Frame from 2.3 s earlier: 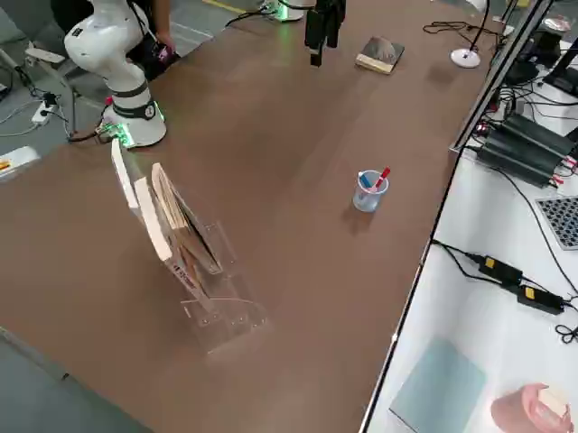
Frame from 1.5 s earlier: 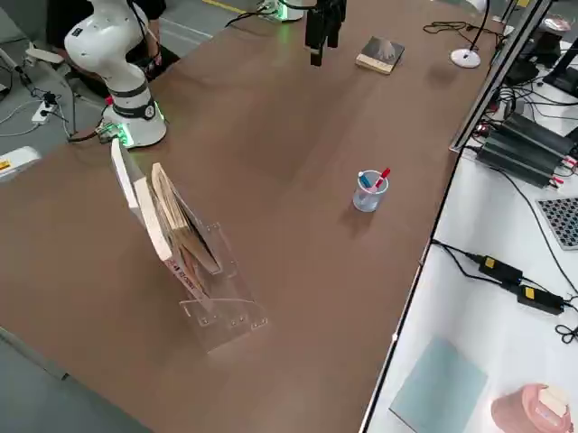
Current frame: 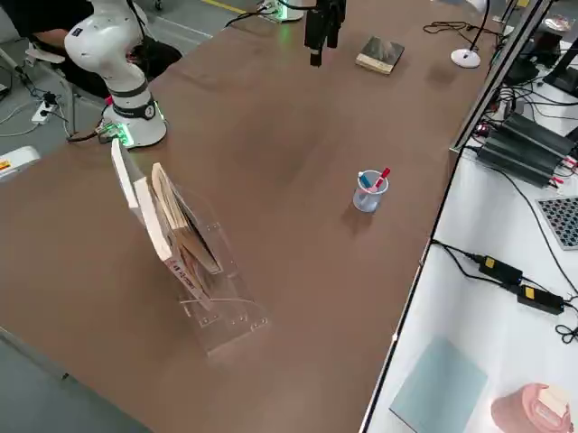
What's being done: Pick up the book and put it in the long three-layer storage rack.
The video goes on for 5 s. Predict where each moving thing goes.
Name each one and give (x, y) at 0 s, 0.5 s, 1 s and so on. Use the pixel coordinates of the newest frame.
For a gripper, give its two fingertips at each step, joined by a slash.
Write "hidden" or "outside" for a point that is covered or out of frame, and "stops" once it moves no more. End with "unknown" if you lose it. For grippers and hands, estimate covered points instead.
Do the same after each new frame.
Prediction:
right gripper: outside outside (406, 26)/(400, 23) (403, 31)/(397, 25) (400, 36)/(395, 27) (400, 36)/(396, 25) (400, 38)/(396, 26) (399, 41)/(395, 29) (399, 44)/(395, 31) (401, 45)/(395, 34) (401, 45)/(395, 36)

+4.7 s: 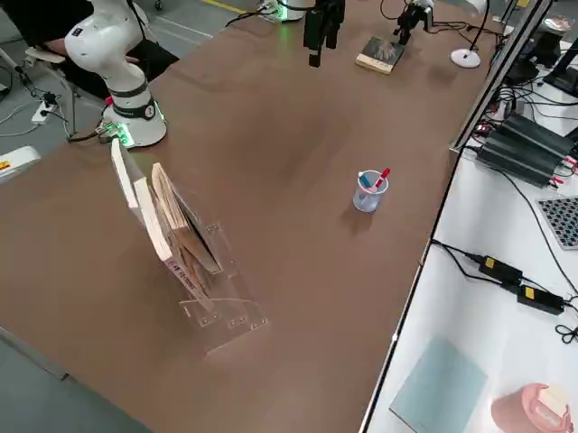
right gripper: (401, 45)/(395, 35) (401, 46)/(395, 36) (399, 46)/(395, 39) (397, 45)/(395, 43) (394, 44)/(395, 46) (392, 44)/(394, 48) (392, 44)/(394, 49) (392, 44)/(393, 49) (392, 43)/(393, 49) (395, 39)/(395, 44) (397, 34)/(397, 40)

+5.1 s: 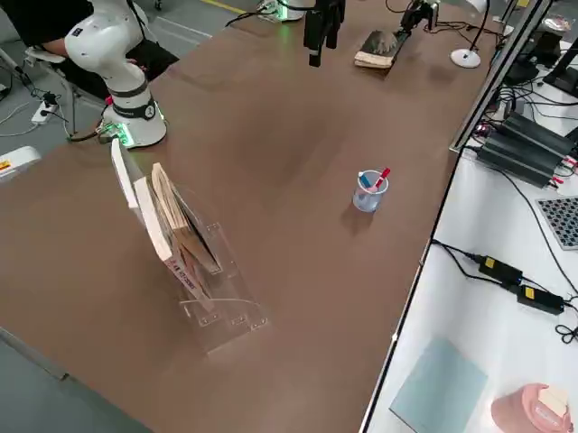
dark-covered paperback book: (381, 50) (386, 39) (391, 30) (394, 23) (393, 22) (387, 23) (376, 28) (364, 36) (353, 45) (349, 47) (344, 50)
left gripper: (314, 66)/(313, 59) (314, 66)/(313, 59) (315, 66)/(313, 59) (315, 66)/(313, 59) (316, 65)/(314, 58) (317, 65)/(315, 58) (318, 66)/(316, 59) (318, 76)/(317, 68) (318, 96)/(318, 86) (320, 117)/(321, 108) (336, 81)/(330, 96)
right gripper: (397, 33)/(397, 39) (403, 24)/(403, 30) (409, 16)/(408, 22) (413, 11)/(413, 16) (412, 9)/(412, 14) (407, 10)/(406, 15) (396, 14)/(395, 20) (384, 20)/(383, 26) (373, 26)/(372, 32) (369, 27)/(369, 33) (366, 32)/(365, 38)

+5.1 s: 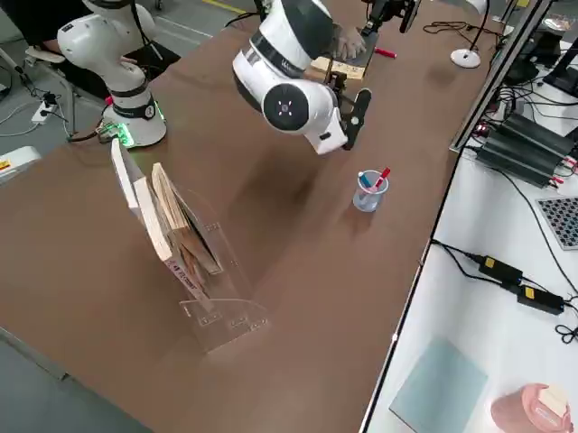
left gripper: (340, 74)/(332, 94) (339, 77)/(332, 97) (338, 81)/(331, 100) (337, 84)/(331, 103) (336, 80)/(330, 99) (336, 76)/(330, 95) (335, 71)/(329, 91) (334, 66)/(328, 87) (332, 64)/(327, 84) (331, 63)/(326, 83) (330, 62)/(325, 80)

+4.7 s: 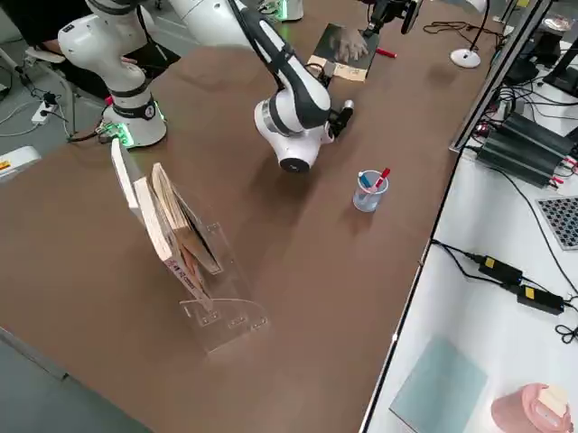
dark-covered paperback book: (343, 52) (344, 52) (344, 52) (344, 53) (345, 59) (341, 69) (332, 87) (321, 107) (308, 128) (292, 150) (270, 175)
left gripper: (331, 62)/(325, 82) (330, 63)/(325, 79) (329, 63)/(326, 75) (329, 64)/(326, 73) (331, 66)/(328, 75) (331, 70)/(327, 78) (327, 77)/(322, 85) (322, 93)/(316, 100) (313, 116)/(307, 122) (295, 139)/(288, 144) (271, 163)/(264, 167)
right gripper: (366, 33)/(365, 40) (366, 33)/(365, 40) (366, 33)/(365, 40) (367, 34)/(367, 41) (368, 39)/(372, 41) (372, 43)/(376, 38) (380, 46)/(380, 31) (391, 40)/(388, 23) (403, 28)/(399, 14) (416, 11)/(409, 5) outside

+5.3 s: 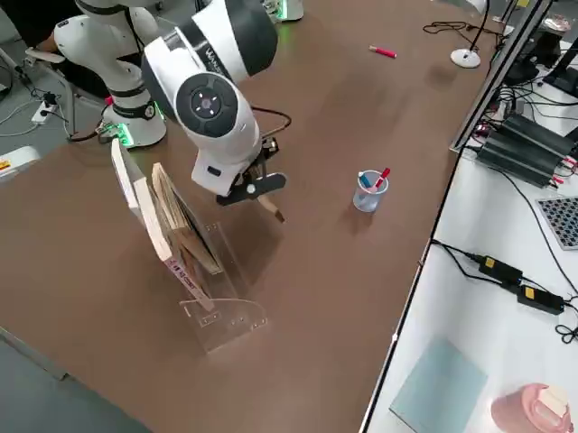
dark-covered paperback book: (254, 190) (242, 203) (234, 214) (230, 221) (226, 228) (223, 234) (221, 239) (222, 245) (225, 251) (228, 256) (231, 261)
left gripper: (255, 178)/(247, 182) (243, 191)/(236, 196) (235, 202)/(227, 207) (232, 209)/(224, 213) (228, 215)/(221, 220) (226, 222)/(218, 226) (224, 227)/(216, 232) (224, 233)/(216, 238) (227, 239)/(219, 244) (230, 244)/(222, 248) (234, 248)/(226, 252)

